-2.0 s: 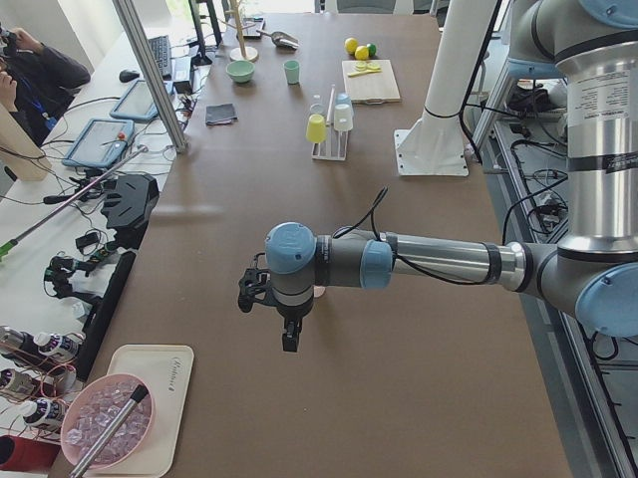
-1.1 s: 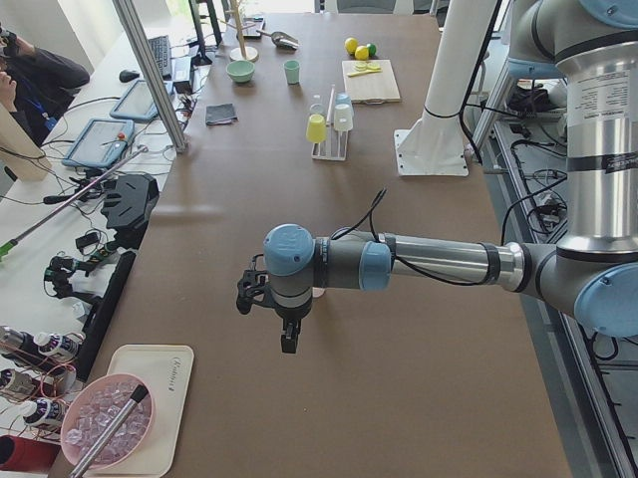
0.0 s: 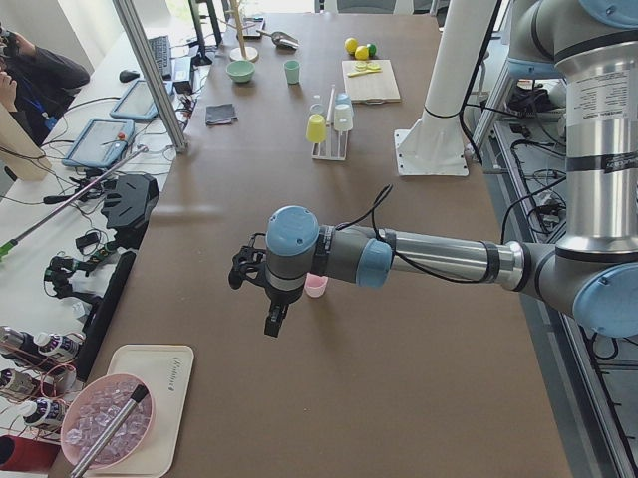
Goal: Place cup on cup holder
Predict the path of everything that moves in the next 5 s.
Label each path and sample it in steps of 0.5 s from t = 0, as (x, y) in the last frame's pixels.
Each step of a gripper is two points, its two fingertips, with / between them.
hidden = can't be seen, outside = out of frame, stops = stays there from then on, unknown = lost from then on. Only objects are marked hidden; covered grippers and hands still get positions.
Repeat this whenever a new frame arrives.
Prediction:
robot's left gripper: (274, 330)/(286, 295) (267, 330)/(282, 297) (254, 313)/(273, 285) (246, 293)/(268, 267) (245, 276)/(269, 257) (250, 255)/(276, 242) (262, 245)/(290, 238) (276, 243)/(305, 241) (283, 248)/(312, 247) (289, 257)/(317, 256) (292, 263)/(321, 262)
robot's right gripper: (321, 9)/(320, 1) (322, 9)/(321, 1) (321, 9)/(320, 1) (320, 8)/(319, 0) (319, 7)/outside (317, 7)/outside (315, 9)/(313, 1) (307, 15)/(303, 7) (296, 27)/(289, 19) (288, 35)/(281, 26) (288, 45)/(280, 35)

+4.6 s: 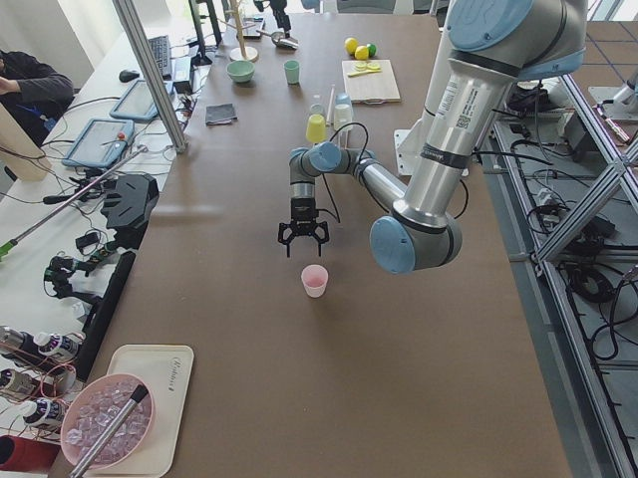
pink cup: (315, 281) (314, 282) (313, 284) (313, 285) (314, 288) (315, 293) (314, 296) (308, 293) (298, 279) (284, 246) (271, 214)
robot's left gripper: (290, 258)/(318, 257) (293, 264)/(321, 263) (293, 276)/(321, 275) (295, 286)/(323, 285) (297, 291)/(326, 290) (300, 299)/(329, 298) (300, 308)/(328, 306) (297, 297)/(318, 297) (287, 282)/(309, 281) (266, 245)/(287, 244) (260, 208)/(282, 209)
robot's right gripper: (287, 37)/(280, 28) (288, 47)/(280, 37) (284, 53)/(274, 44) (281, 61)/(271, 53) (288, 66)/(276, 58) (293, 71)/(279, 64) (295, 72)/(280, 66) (296, 74)/(281, 69) stops

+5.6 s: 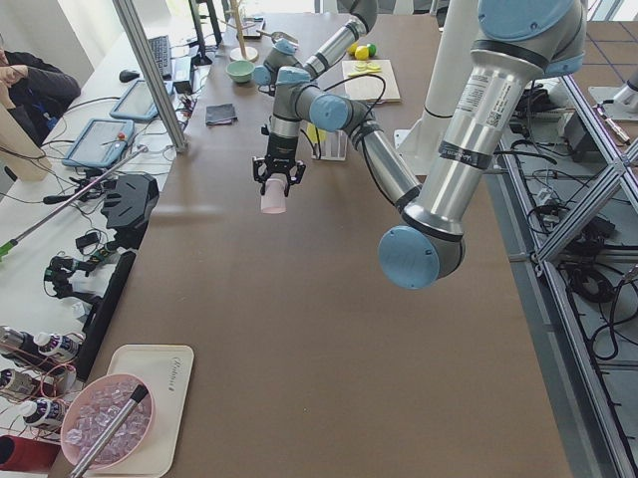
pink cup: (274, 196) (278, 179) (282, 161) hidden hidden hidden hidden hidden hidden hidden hidden
green cup: hidden hidden hidden hidden hidden (286, 62) (279, 62) (281, 59) (287, 59) (292, 60) (299, 70)
robot's left gripper: (263, 194)/(284, 195) (263, 182)/(283, 182) (270, 160)/(290, 162) (291, 139)/(310, 140) (321, 121)/(339, 121) (341, 110)/(358, 109) (333, 106)/(350, 105) (335, 107)/(351, 106) (334, 112)/(350, 112) (328, 116)/(349, 116) (325, 114)/(348, 114)
robot's right gripper: (300, 72)/(284, 70) (301, 71)/(284, 69) (301, 70)/(285, 68) (299, 68)/(286, 67) (297, 63)/(284, 62) (295, 57)/(282, 55) (288, 61)/(274, 59) (290, 61)/(276, 58) (293, 64)/(279, 61) (299, 64)/(284, 62) (306, 73)/(290, 72)

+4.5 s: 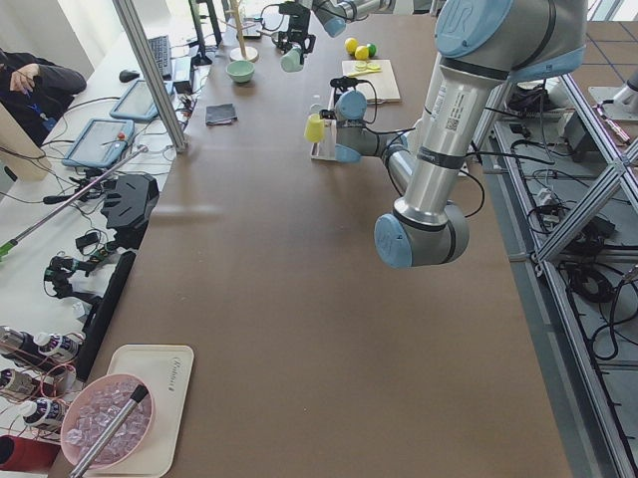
green cup: (292, 60) (299, 70) (303, 76) hidden hidden hidden hidden (319, 88) (318, 94) (317, 99) (317, 101)
robot's left gripper: (329, 116)/(348, 116) (325, 115)/(349, 114) (310, 117)/(334, 116) (289, 137)/(313, 134) (274, 171)/(297, 165) (262, 199)/(284, 194) (259, 210)/(281, 204) (254, 227)/(274, 216) (247, 246)/(263, 228) (242, 271)/(252, 246) (252, 305)/(256, 274)
robot's right gripper: (299, 63)/(283, 61) (306, 73)/(290, 72) (312, 82)/(297, 81) (317, 86)/(302, 84) (320, 88)/(304, 87) (323, 91)/(308, 90) (324, 90)/(309, 89) (328, 87)/(308, 86) (330, 83)/(310, 83) (325, 76)/(305, 77) (312, 64)/(297, 66)

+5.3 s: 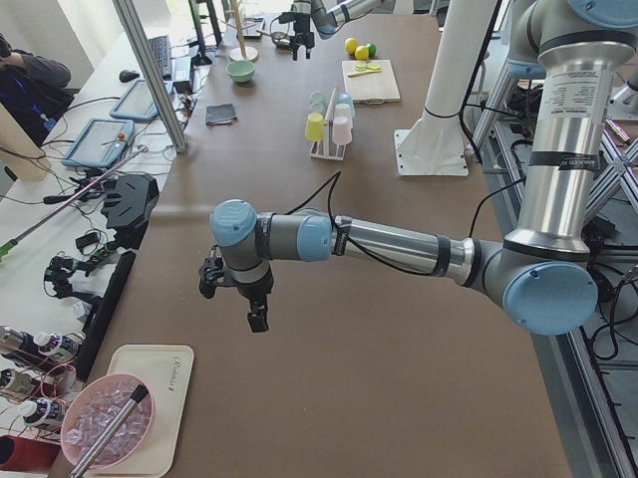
robot's left gripper: (265, 328)/(267, 295) (277, 357)/(281, 319) (279, 359)/(283, 321) (277, 356)/(282, 318) (276, 353)/(281, 315) (276, 354)/(281, 316) (274, 348)/(280, 311) (272, 351)/(278, 313) (260, 349)/(272, 312) (260, 351)/(267, 314) (256, 344)/(263, 306)
robot's right gripper: (306, 58)/(294, 60) (296, 50)/(291, 48) (302, 37)/(301, 31) (313, 24)/(315, 17) (316, 10)/outside (319, 0)/outside outside stops

